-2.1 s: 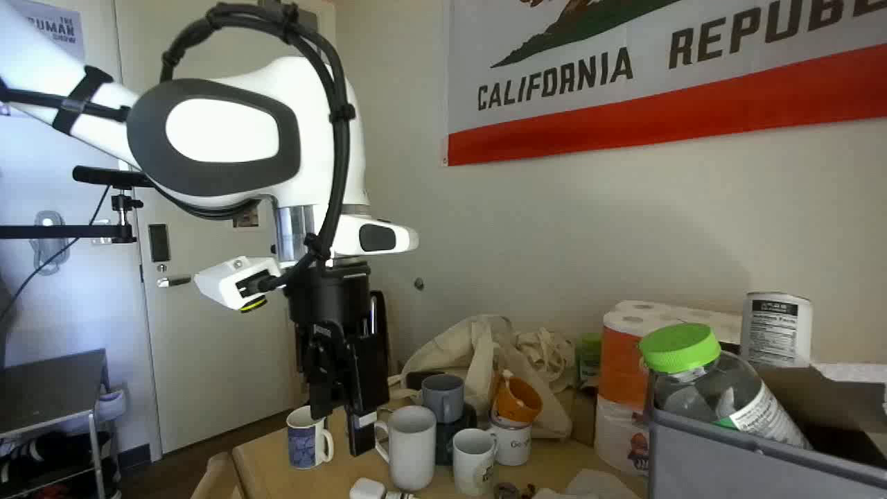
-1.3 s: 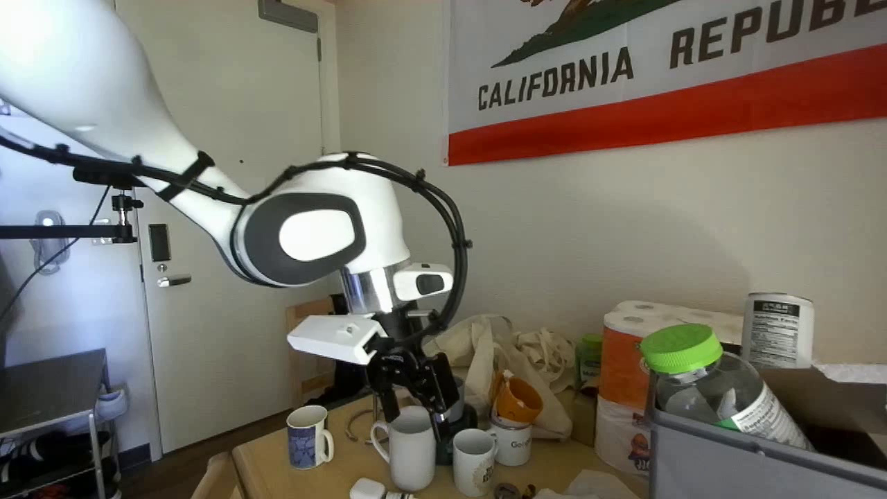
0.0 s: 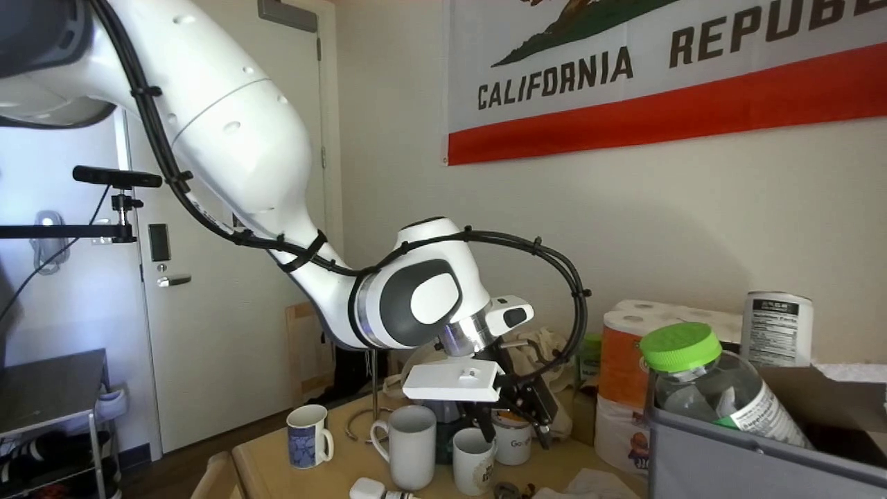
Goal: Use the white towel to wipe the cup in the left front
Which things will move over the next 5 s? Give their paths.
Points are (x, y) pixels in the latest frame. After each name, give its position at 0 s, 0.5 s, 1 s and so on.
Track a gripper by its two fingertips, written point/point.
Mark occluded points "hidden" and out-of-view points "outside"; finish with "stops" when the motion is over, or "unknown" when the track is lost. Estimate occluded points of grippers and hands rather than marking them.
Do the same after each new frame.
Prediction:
white towel: (590, 491) (590, 491) (590, 491) (590, 491) (590, 491) (566, 486) (532, 456) (491, 414) (450, 396) (410, 392) (371, 396)
gripper: (546, 443)/(494, 438) (557, 476)/(506, 468) outside outside outside (568, 483)/(563, 482) (541, 421)/(536, 421) (501, 369)/(496, 369) (459, 344)/(455, 345) (426, 339)/(421, 340) (353, 359)/(347, 359)

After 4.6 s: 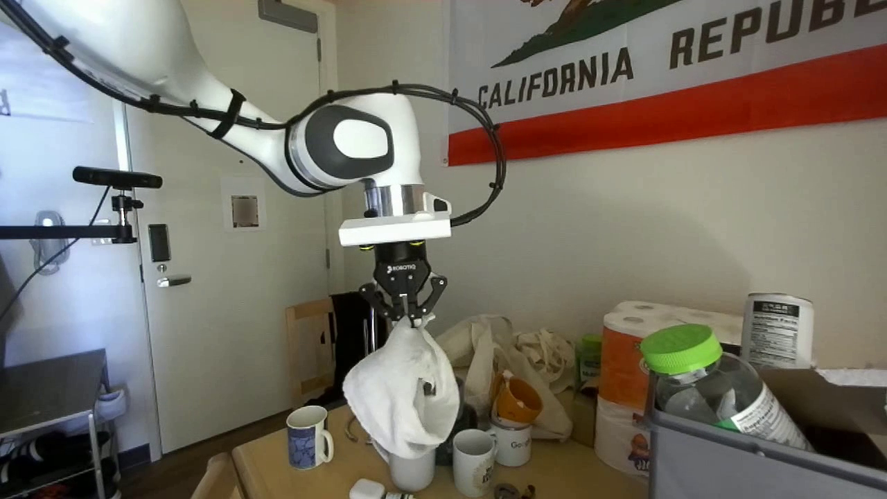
white towel: (402, 391) (363, 397) (324, 403) (288, 410) (286, 421) (292, 429) (297, 433) (301, 434) (304, 435) (309, 436) (322, 434)
blue patterned mug: (309, 437) (309, 437) (309, 437) (309, 437) (309, 437) (309, 437) (310, 437) (312, 437) (314, 438) (319, 438) (332, 436)
gripper: (413, 342)/(408, 342) (339, 362)/(334, 362) (306, 360)/(301, 360) (296, 362)/(292, 363) (291, 377)/(287, 378) (305, 395)/(301, 395) (312, 411)/(308, 412) (315, 413)/(311, 414) (320, 417)/(316, 418) (321, 420)/(317, 420) (337, 416)/(333, 417)

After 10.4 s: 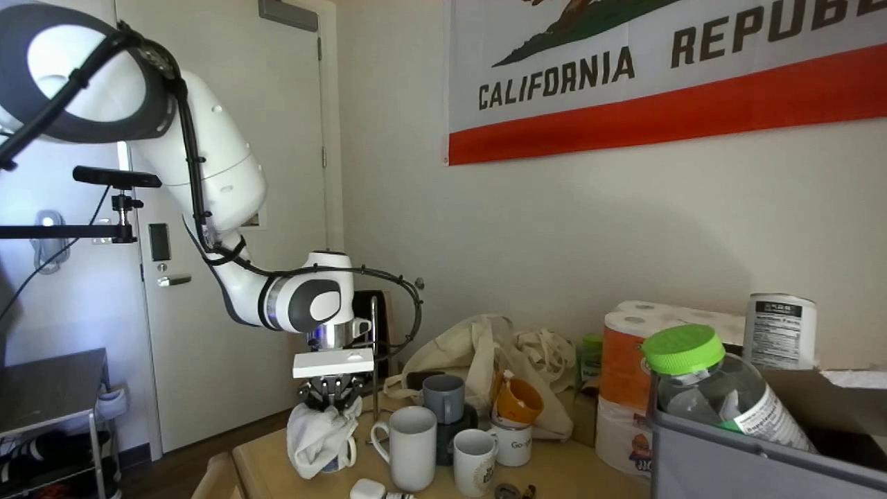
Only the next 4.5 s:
white towel: (322, 437) (331, 432) (350, 418) (381, 389) (444, 358) (538, 362) (585, 430) (599, 473) (604, 485) (604, 487)
blue patterned mug: (331, 439) (342, 435) (349, 432) stops
gripper: (336, 426)/(332, 426) (346, 416)/(342, 417) (359, 387)/(355, 387) (389, 350)/(385, 350) (460, 311)/(456, 311) (545, 294)/(540, 295) (600, 390)/(595, 391) (610, 427)/(580, 430) (590, 357)/(547, 369) (531, 293)/(488, 307)

